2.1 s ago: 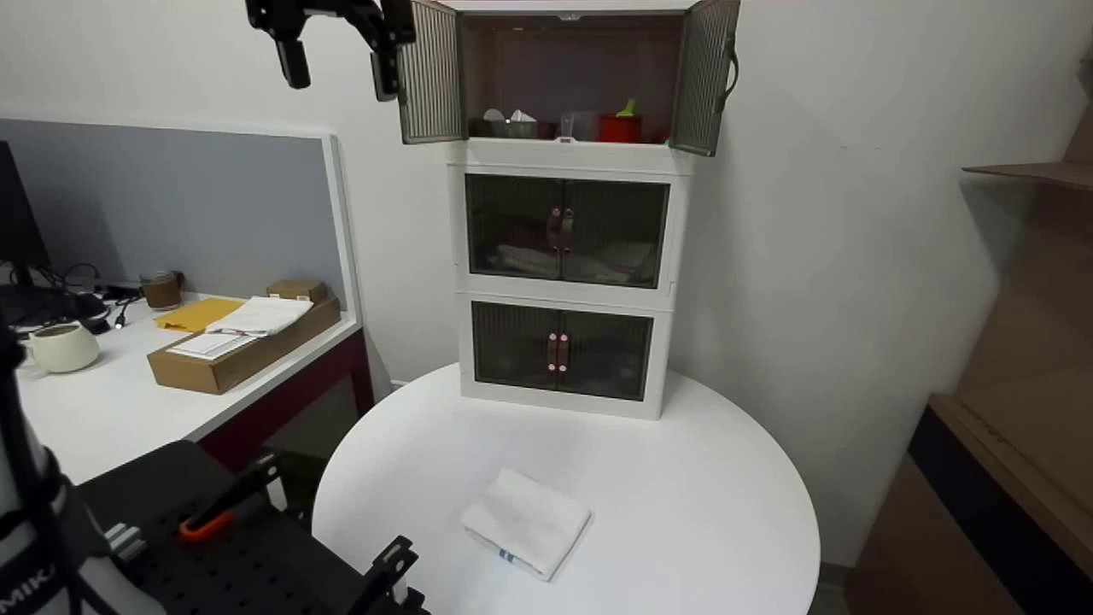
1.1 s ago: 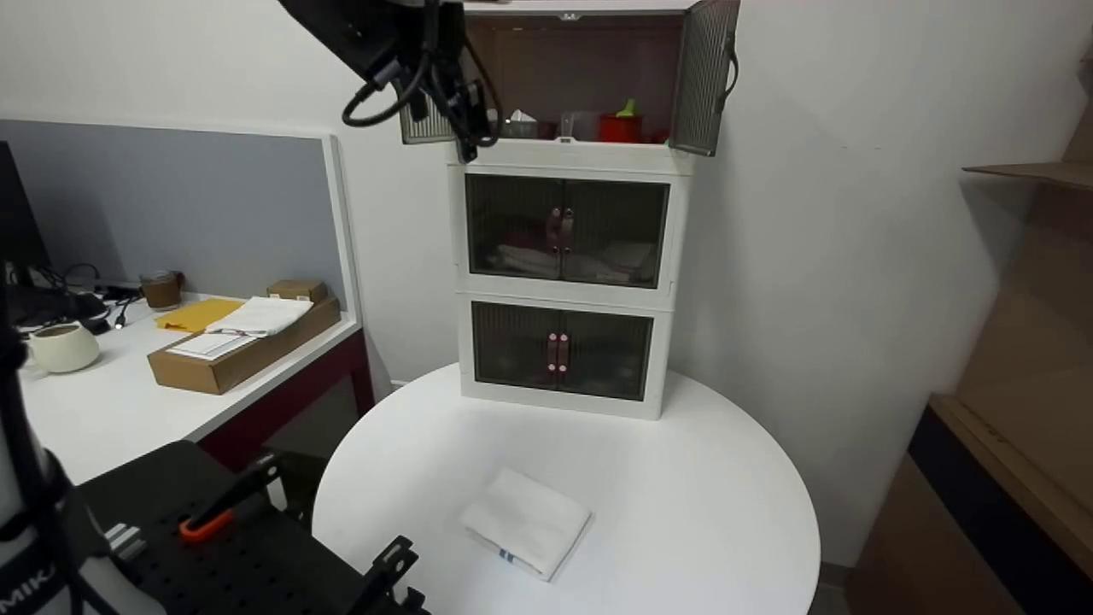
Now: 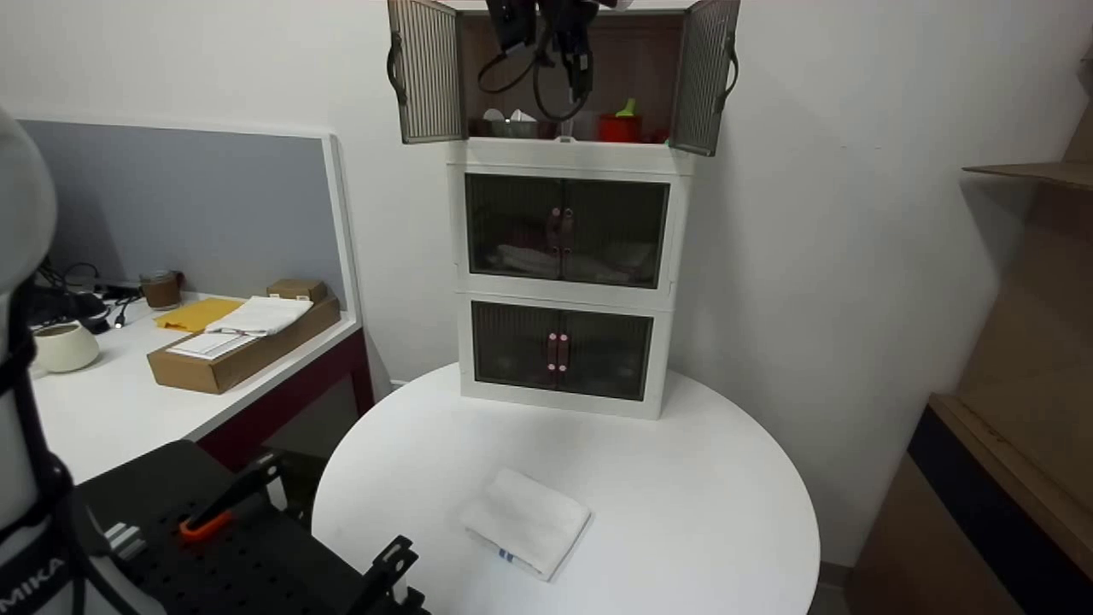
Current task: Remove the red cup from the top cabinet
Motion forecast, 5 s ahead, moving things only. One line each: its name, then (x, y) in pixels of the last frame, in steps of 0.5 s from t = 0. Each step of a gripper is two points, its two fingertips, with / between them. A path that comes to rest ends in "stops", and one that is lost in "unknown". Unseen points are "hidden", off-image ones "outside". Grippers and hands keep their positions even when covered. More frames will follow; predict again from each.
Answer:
red cup: (620, 135) (620, 135) (620, 135) (620, 135) (620, 135) (620, 135) (619, 135) (618, 135) (617, 135) (613, 131) (608, 103)
green plastic utensil: (625, 116) (625, 116) (625, 116) (625, 116) (625, 116) (625, 116) (624, 116) (622, 115) (620, 114) (618, 111) (613, 82)
gripper: (577, 100)/(560, 54) (579, 108)/(563, 63) (578, 129)/(566, 84) (604, 130)/(593, 86) (619, 132)/(608, 91) (618, 123)/(607, 85) (626, 129)/(616, 92) (630, 134)/(623, 107) (628, 132)/(627, 127) (624, 126)/(623, 124) (621, 101)/(620, 98)

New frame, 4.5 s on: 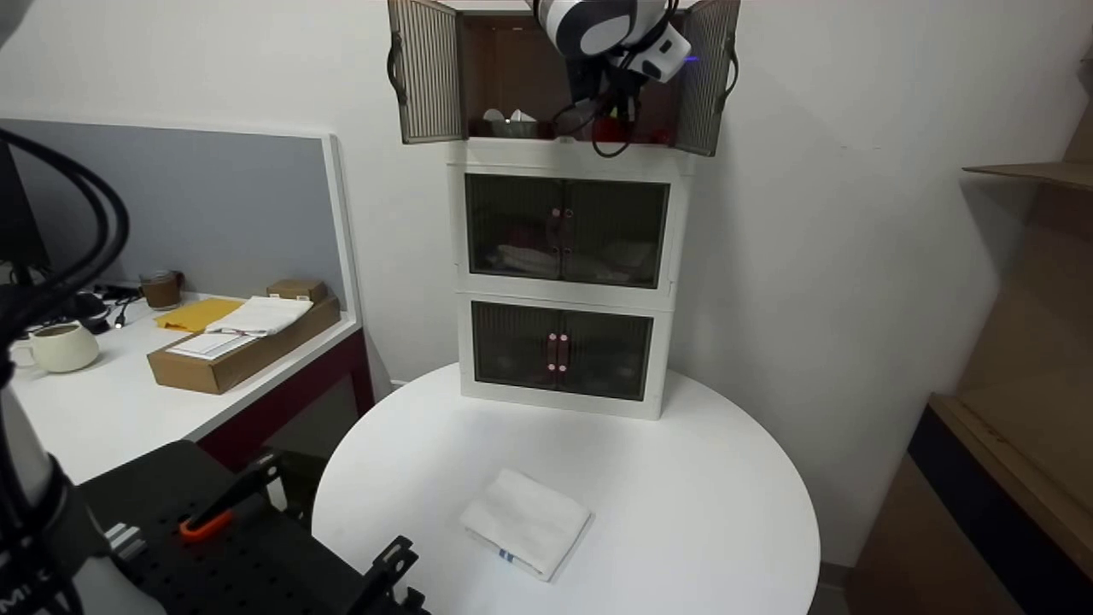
red cup: (613, 133) (608, 104) (607, 100) (594, 124) (577, 184) (574, 293) (587, 386) (606, 416) (624, 446) (632, 458) (632, 458)
green plastic utensil: (618, 113) (613, 84) (614, 78) (604, 102) (590, 162) (591, 275) (602, 370) (616, 399) (630, 429) (636, 440) (637, 439)
gripper: (624, 128)/(623, 125) (621, 103)/(620, 100) (622, 91)/(621, 88) (622, 108)/(621, 105) (578, 182)/(578, 179) (586, 302)/(585, 299) (596, 405)/(596, 403) (623, 465)/(623, 462) (638, 468)/(637, 456) (640, 433)/(636, 403) (629, 331)/(611, 299)

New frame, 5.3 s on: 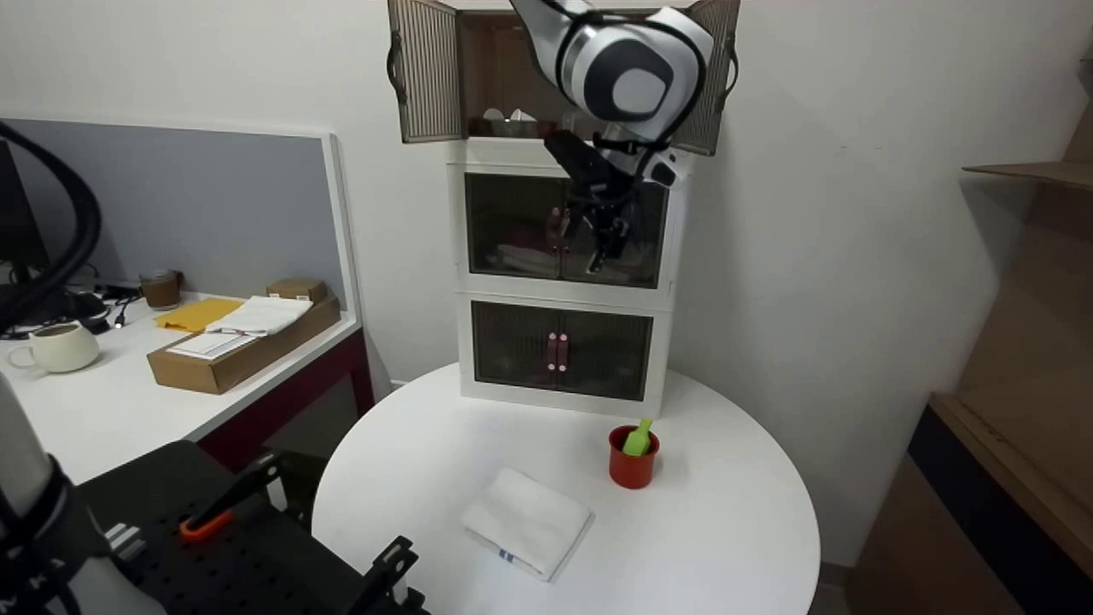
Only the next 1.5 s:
gripper: (591, 274)/(569, 243) (515, 201)/(480, 174) (558, 127)/(498, 119) (568, 99)/(500, 96)

